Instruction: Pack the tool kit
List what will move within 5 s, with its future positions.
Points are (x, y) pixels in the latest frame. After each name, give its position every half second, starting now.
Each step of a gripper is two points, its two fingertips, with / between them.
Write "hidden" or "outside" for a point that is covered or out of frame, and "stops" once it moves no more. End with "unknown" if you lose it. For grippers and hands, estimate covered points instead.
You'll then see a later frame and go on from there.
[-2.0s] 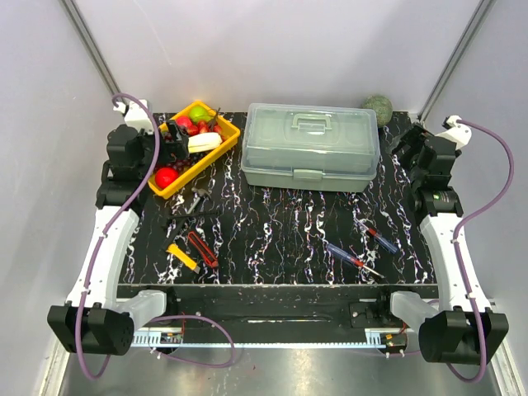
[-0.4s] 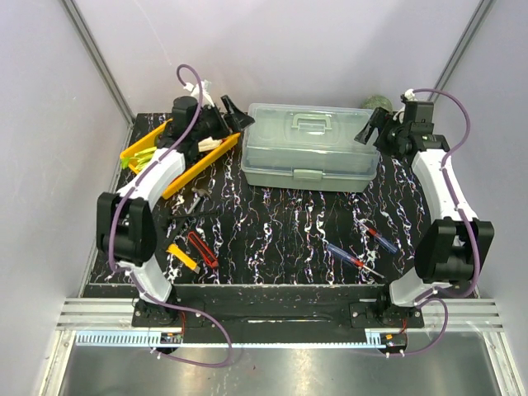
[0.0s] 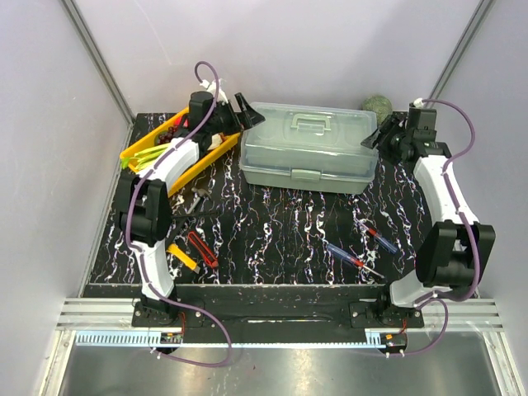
robot's left gripper: (246, 125)/(264, 118) (248, 116)/(267, 111) (224, 101)/(247, 94) (229, 142)/(249, 135) (252, 130)/(269, 121) (268, 140)/(284, 135) (242, 154)/(257, 144) (262, 162)/(269, 147) (267, 166)/(270, 151) (270, 172)/(272, 155) (274, 166)/(273, 150)
robot's right gripper: (363, 144)/(376, 154) (351, 165)/(366, 177) (366, 136)/(391, 153) (351, 129)/(377, 134) (343, 149)/(366, 151) (339, 175)/(361, 179) (349, 143)/(373, 151) (336, 129)/(355, 141) (332, 130)/(349, 143) (331, 139)/(349, 152) (330, 150)/(347, 162)

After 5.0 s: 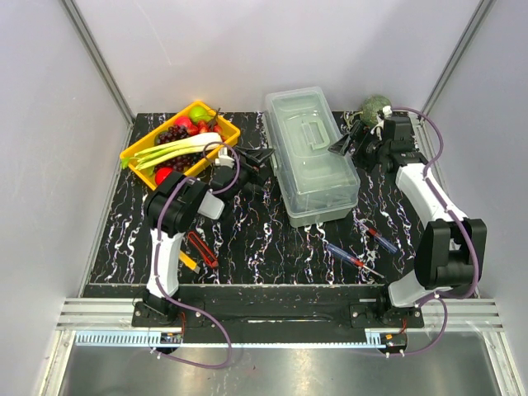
robot's left gripper: (274, 166)/(274, 150) (275, 165)/(274, 154) (275, 165)/(275, 154) (273, 165)/(276, 155) (271, 164)/(275, 155) (270, 164)/(271, 154) (263, 170)/(263, 160) (247, 186)/(247, 170) (232, 146)/(240, 133) (237, 136)/(254, 126) (242, 148)/(261, 139)
robot's right gripper: (330, 150)/(347, 161) (329, 149)/(346, 160) (329, 148)/(346, 159) (330, 148)/(346, 159) (331, 147)/(346, 159) (330, 146)/(344, 158) (325, 146)/(340, 158) (325, 146)/(340, 159) (330, 147)/(350, 159) (326, 131)/(342, 141) (315, 135)/(329, 147)

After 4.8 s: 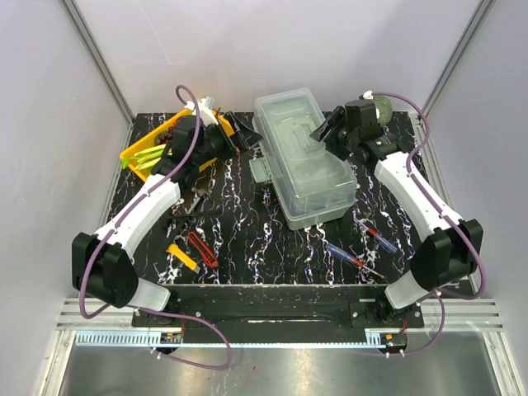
green toolbox with clear lid: (304, 159) (304, 159) (302, 158) (299, 157) (297, 156) (296, 156) (296, 156) (294, 156) (295, 154) (296, 153) (298, 152)
robot's left gripper: (242, 146)/(261, 137) (241, 150)/(261, 141) (239, 148)/(259, 140) (237, 150)/(258, 142) (240, 152)/(261, 144) (243, 156)/(264, 148) (244, 157)/(264, 149) (235, 158)/(257, 150) (228, 182)/(249, 172) (243, 176)/(264, 169) (249, 168)/(270, 163)
robot's right gripper: (313, 135)/(327, 147) (311, 134)/(324, 146) (309, 134)/(320, 145) (307, 132)/(316, 143) (304, 133)/(314, 141) (300, 128)/(312, 135) (301, 131)/(304, 132) (302, 127)/(302, 127) (314, 122)/(314, 122) (321, 122)/(321, 122) (329, 120)/(329, 120)

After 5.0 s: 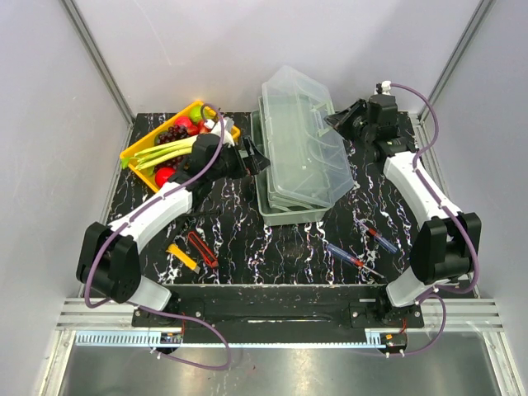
robot's left gripper: (250, 167)/(271, 162) (262, 157)/(283, 155) (263, 157)/(284, 156) (269, 162)/(288, 161) (270, 161)/(289, 160) (272, 161)/(290, 159) (269, 164)/(285, 160) (269, 164)/(285, 160) (268, 168)/(284, 163) stops
robot's right gripper: (329, 120)/(329, 120) (332, 113)/(345, 125) (341, 109)/(363, 120) (302, 121)/(330, 114) (280, 143)/(308, 124) (277, 173)/(299, 148) (277, 183)/(294, 155) (282, 181)/(295, 155) (287, 175)/(300, 150) (295, 169)/(312, 144) (282, 181)/(294, 156)

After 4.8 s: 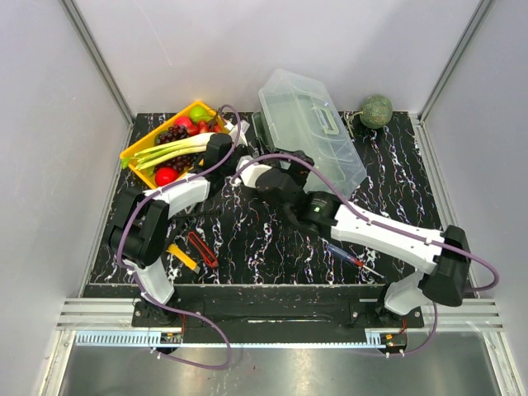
green toolbox with clear lid: (307, 150) (307, 150) (307, 150) (307, 150) (309, 147) (312, 146) (314, 145) (317, 144) (322, 144) stops
robot's left gripper: (268, 170)/(284, 164) (268, 169)/(284, 164) (268, 169)/(284, 164) (268, 169)/(284, 164) (261, 167)/(277, 161) (253, 177)/(269, 169) (262, 189)/(280, 180) (263, 190)/(276, 184) (259, 186)/(271, 180) (263, 182)/(274, 176) (261, 185)/(271, 179)
robot's right gripper: (286, 178)/(300, 152) (284, 178)/(296, 155) (285, 176)/(298, 154) (290, 172)/(302, 152) (299, 153)/(311, 134) (322, 145)/(342, 128) (325, 147)/(348, 132) (355, 140)/(384, 132) (372, 147)/(398, 147) (384, 149)/(408, 155) (380, 147)/(409, 158)

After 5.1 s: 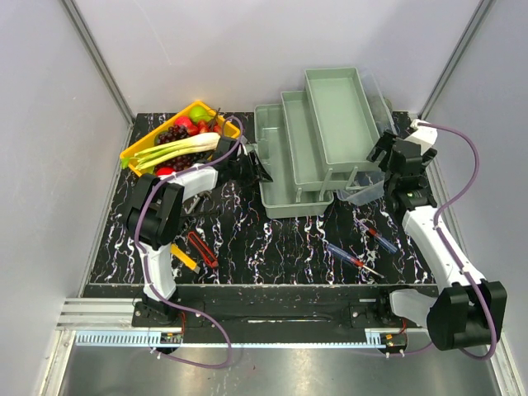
robot's left gripper: (261, 186)/(271, 180) (260, 185)/(269, 180) (258, 184)/(266, 179) (257, 184)/(267, 178) (255, 186)/(267, 179) (248, 186)/(267, 176) (216, 161)/(240, 152) (186, 215)/(205, 196) (195, 221)/(205, 199) (204, 217)/(207, 210) (208, 213)/(208, 212)
robot's right gripper: (380, 147)/(408, 159) (385, 151)/(410, 165) (384, 158)/(406, 175) (384, 165)/(408, 182) (384, 165)/(412, 179) (375, 148)/(403, 158) (359, 145)/(384, 148) (331, 146)/(353, 145) (337, 150)/(360, 151) (344, 148)/(369, 151) (349, 147)/(376, 150)

